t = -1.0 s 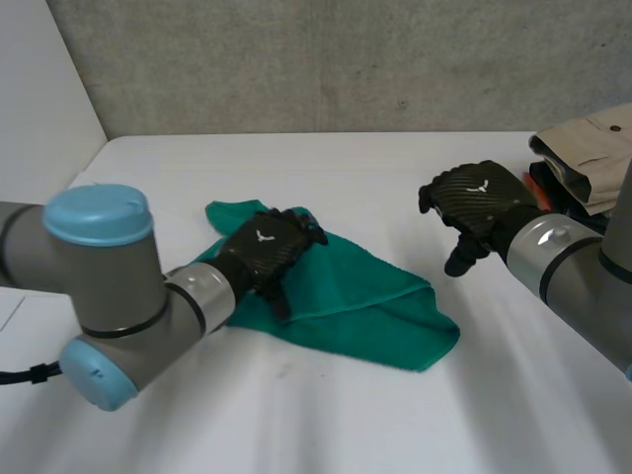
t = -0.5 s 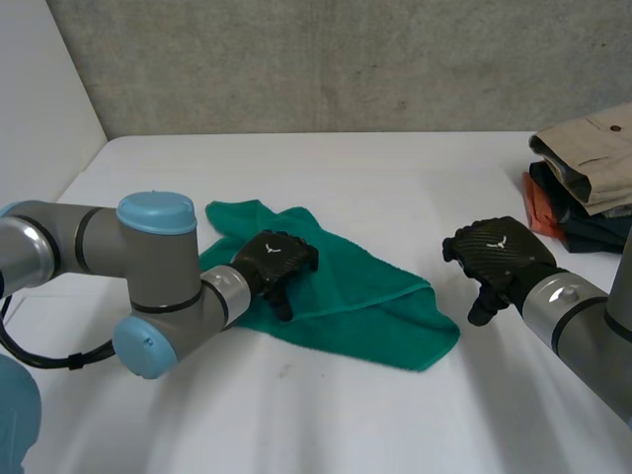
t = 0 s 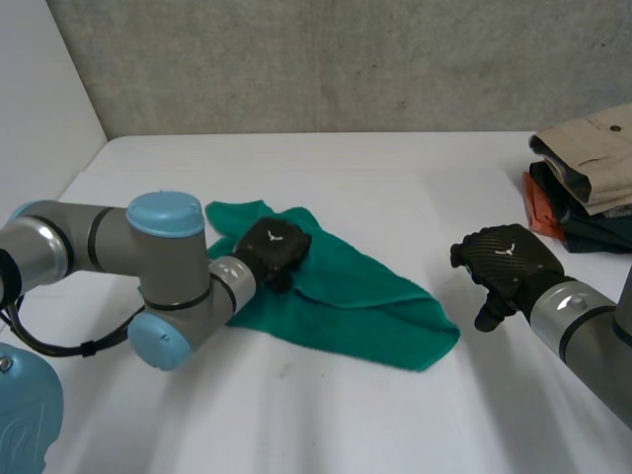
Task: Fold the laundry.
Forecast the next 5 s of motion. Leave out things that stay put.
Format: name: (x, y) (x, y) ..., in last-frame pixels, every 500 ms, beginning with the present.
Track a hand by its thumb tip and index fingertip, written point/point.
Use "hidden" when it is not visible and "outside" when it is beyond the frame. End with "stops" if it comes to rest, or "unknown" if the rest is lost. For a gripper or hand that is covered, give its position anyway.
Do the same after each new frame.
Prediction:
green towel: (306, 289) (293, 274) (286, 223) (323, 269) (353, 287) (357, 281) (378, 249) (341, 187) (292, 50) (321, 235) (315, 228)
left robot hand: (284, 287)/(300, 267) (239, 163)/(246, 144) (193, 113)/(195, 91) (150, 182)/(150, 164) (145, 207)/(144, 190) (140, 203)/(139, 185) (111, 189)/(110, 169) (110, 107)/(111, 90) (91, 49)/(95, 33) (139, 206)/(141, 190) (108, 198)/(111, 181)
right robot hand: (482, 327)/(455, 264) (430, 343)/(416, 261) (467, 218)/(454, 186) (427, 276)/(402, 240) (482, 304)/(450, 222) (532, 339)/(494, 283) (597, 213)/(568, 191) (553, 115)/(535, 90) (525, 80)/(513, 54) (467, 276)/(456, 249) (516, 234)/(504, 218)

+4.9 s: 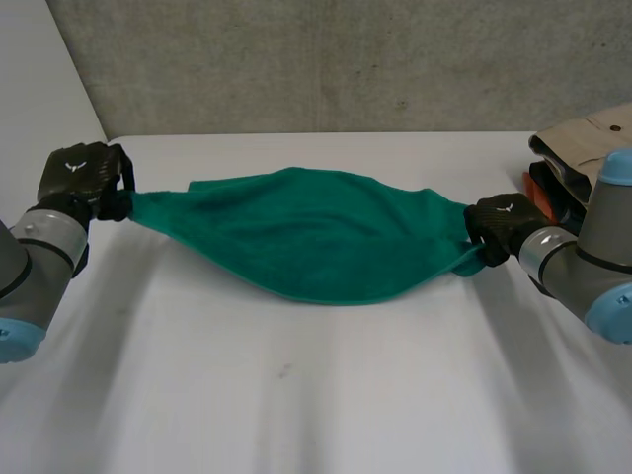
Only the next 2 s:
green towel: (319, 234) (299, 205) (306, 186) (321, 97) (311, 259)
left robot hand: (127, 208)/(130, 193) (33, 158)/(33, 136) (97, 113)/(97, 96) (83, 87)/(83, 69) (115, 310)/(123, 294)
right robot hand: (487, 260)/(475, 244) (630, 130)/(620, 115) (538, 93)/(527, 71) (513, 74)/(505, 47) (523, 301)/(495, 278)

